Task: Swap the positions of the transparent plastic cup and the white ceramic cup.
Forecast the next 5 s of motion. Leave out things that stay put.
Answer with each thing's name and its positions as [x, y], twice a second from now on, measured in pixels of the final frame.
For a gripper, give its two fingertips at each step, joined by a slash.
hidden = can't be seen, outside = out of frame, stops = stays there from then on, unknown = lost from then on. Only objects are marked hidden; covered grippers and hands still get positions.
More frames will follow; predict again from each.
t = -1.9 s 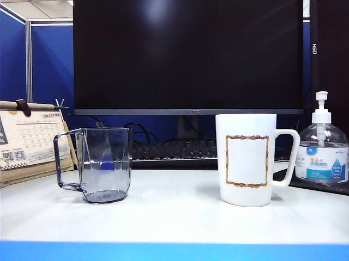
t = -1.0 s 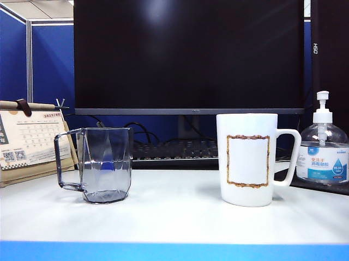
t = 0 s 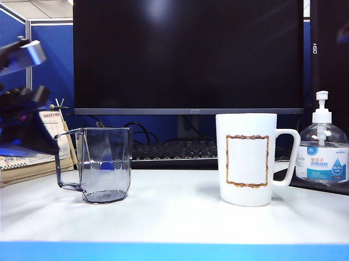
transparent plastic cup: [100, 164] [105, 164] [108, 164] [105, 164] [115, 163] [128, 162] [129, 162] [134, 162] [142, 162] [153, 158] [181, 145]
white ceramic cup: [251, 159] [251, 159] [251, 159] [251, 159] [251, 159] [251, 159] [251, 159] [250, 158] [253, 156] [256, 131] [260, 85]
robot's left gripper: [35, 151]/[56, 149] [56, 143]/[76, 143] [62, 153]/[82, 156] [64, 149]/[71, 150] [87, 145]/[90, 145] [98, 153]/[101, 154] [98, 155]/[101, 155] [102, 156]/[104, 156] [113, 160]/[116, 159] [129, 159]/[132, 159] [157, 147]/[160, 146]
robot's right gripper: [344, 34]/outside [343, 42]/outside [342, 42]/outside [342, 42]/outside [333, 97]/outside [292, 128]/[316, 143] [283, 144]/[307, 155] [275, 148]/[288, 154] [280, 159]/[282, 160] [280, 154]/[282, 155] [287, 76]/[289, 77]

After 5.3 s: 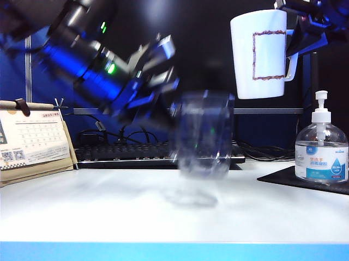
transparent plastic cup: [203, 135] [223, 106] [251, 137] [261, 152] [270, 158] [273, 162] [277, 167] [280, 167] stops
white ceramic cup: [262, 54] [271, 36] [277, 0] [277, 0] [275, 0] [274, 0] [273, 0] [269, 0] [242, 3] [184, 22] [121, 58]
robot's left gripper: [175, 128]/[178, 127] [199, 98]/[201, 98] [222, 137]/[224, 136] [231, 149]/[234, 149] [239, 152]/[242, 151] [237, 159]/[248, 157] [230, 169]/[253, 165] [217, 163]/[246, 157] [159, 148]/[188, 145] [74, 70]/[105, 63] outside
robot's right gripper: [287, 55]/[289, 55] [300, 23]/[302, 23] outside outside outside outside outside outside outside [200, 23]/[202, 24] [139, 65]/[141, 66]

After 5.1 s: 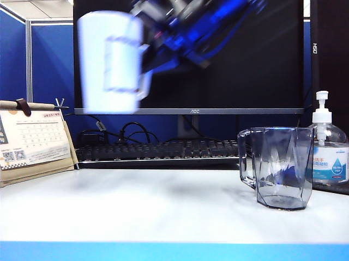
white ceramic cup: [112, 63] [76, 94] [60, 125] [75, 153] [72, 156] [71, 157] stops
robot's right gripper: [134, 68]/[136, 69] [80, 87]/[82, 88] [83, 131]/[85, 132] [93, 148]/[95, 149] [90, 148]/[94, 149] [87, 164]/[111, 169] [104, 139]/[129, 143] [143, 88]/[148, 89] outside outside outside

